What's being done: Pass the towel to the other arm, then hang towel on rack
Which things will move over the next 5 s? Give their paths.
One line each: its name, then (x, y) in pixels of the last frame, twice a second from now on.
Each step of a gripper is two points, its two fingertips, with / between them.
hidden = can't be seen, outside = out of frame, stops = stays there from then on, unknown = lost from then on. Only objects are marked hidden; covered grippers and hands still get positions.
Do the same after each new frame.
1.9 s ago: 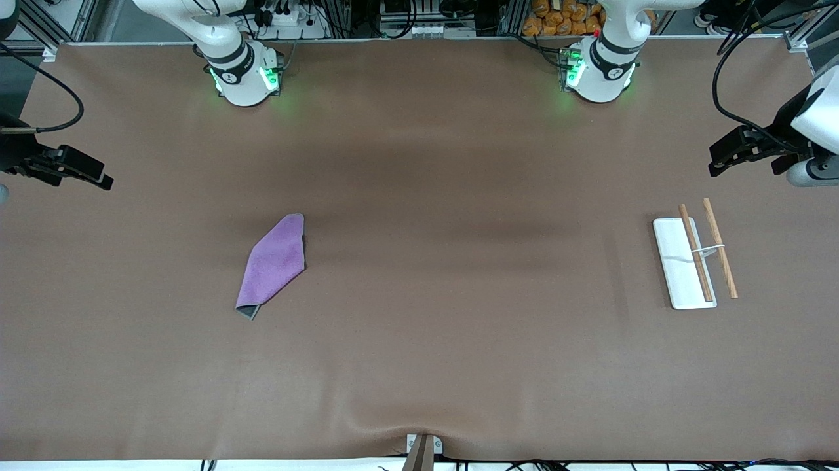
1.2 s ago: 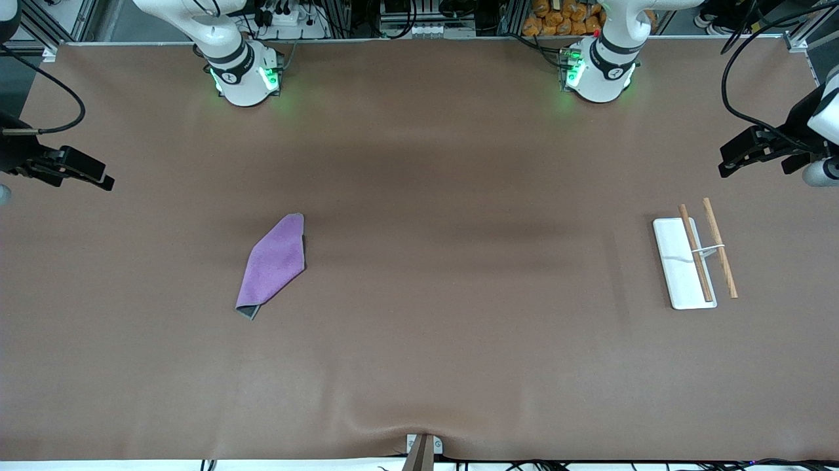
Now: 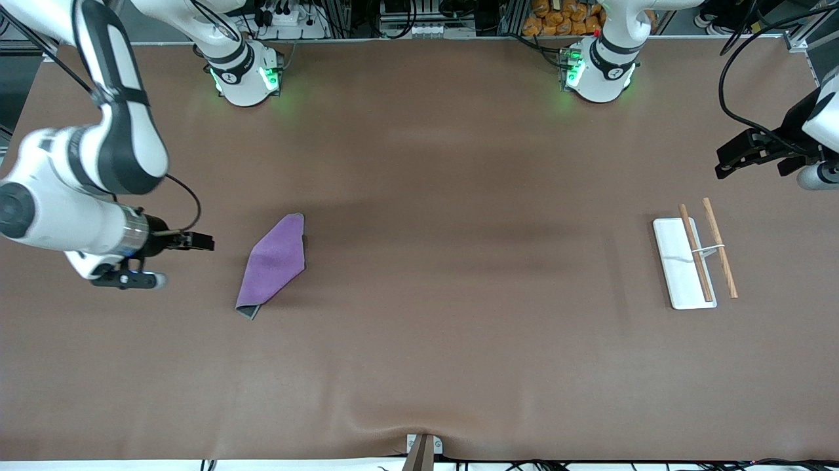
purple towel: (273, 263) (273, 263) (273, 263) (273, 263) (276, 262) (282, 259) (299, 253) (330, 244) (370, 233) (408, 221) (439, 218)
robot's left gripper: (720, 174)/(776, 171) (716, 175)/(773, 172) (714, 174)/(771, 172) (713, 174)/(770, 172) (714, 175)/(770, 172) (715, 175)/(771, 172) (716, 175)/(772, 172) (694, 171)/(747, 172) (607, 174)/(655, 179) (518, 217)/(557, 217) (475, 210)/(511, 200)
robot's right gripper: (171, 244)/(210, 246) (206, 255)/(240, 255) (225, 259)/(254, 259) (244, 260)/(264, 260) (255, 261)/(255, 261) (265, 256)/(266, 256) (290, 239)/(290, 240) (325, 229)/(326, 229) (369, 214)/(370, 215) (407, 196)/(408, 197) (441, 204)/(442, 205)

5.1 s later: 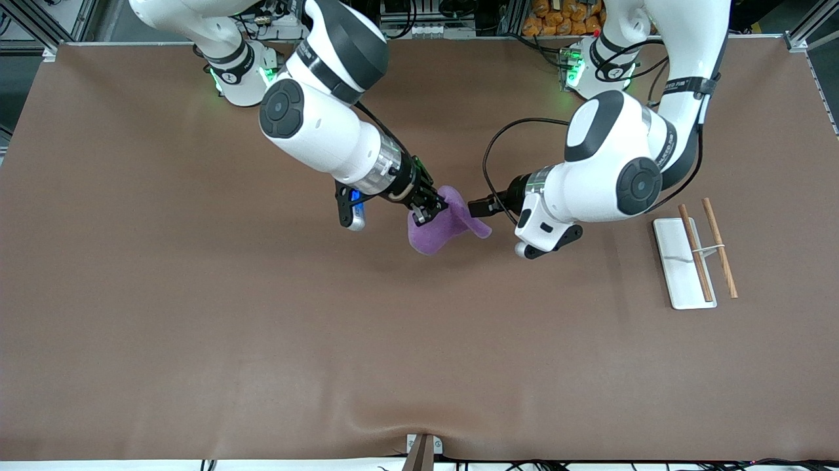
purple towel: (444, 222) (445, 224) (446, 221) (449, 219) (448, 217) (457, 222) (500, 235) (550, 239) (599, 243) (642, 246) (639, 249)
robot's left gripper: (472, 206)/(508, 193) (495, 214)/(526, 191) (500, 225)/(521, 197) (483, 238)/(496, 209) (472, 233)/(482, 212) (479, 225)/(480, 224) (543, 220)/(544, 219) (606, 220)/(607, 219) (669, 226)/(670, 226) (681, 239)/(682, 239) (663, 248)/(664, 249)
robot's right gripper: (444, 206)/(444, 207) (444, 207)/(444, 208) (447, 205)/(447, 206) (450, 203)/(450, 204) (451, 202)/(451, 203) (451, 202)/(451, 203) (449, 193)/(453, 211) (425, 186)/(437, 228) (345, 204)/(371, 237) (246, 231)/(288, 248) (136, 250)/(186, 251)

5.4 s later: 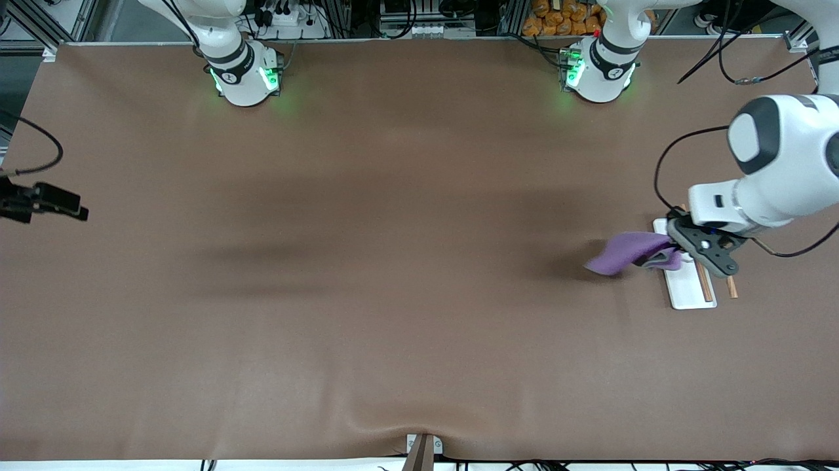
purple towel: (636, 251) (666, 250) (697, 249) (708, 243) (707, 242) (707, 244) (699, 244) stops
robot's left gripper: (668, 249)/(669, 249) (694, 243)/(695, 244) (734, 238)/(735, 239) (753, 230)/(754, 230) (745, 232)/(746, 233) (747, 231)/(763, 245) (758, 223)/(789, 252) (731, 227)/(765, 253) (676, 217)/(722, 229) (676, 194)/(730, 199) (702, 156)/(760, 157)
robot's right gripper: (32, 217)/(85, 215) (28, 199)/(80, 199) (51, 199)/(102, 199) (53, 198)/(105, 198) (63, 196)/(115, 197) (63, 196)/(115, 196) (67, 195)/(118, 197) (60, 191)/(112, 194) (62, 181)/(114, 183) stops

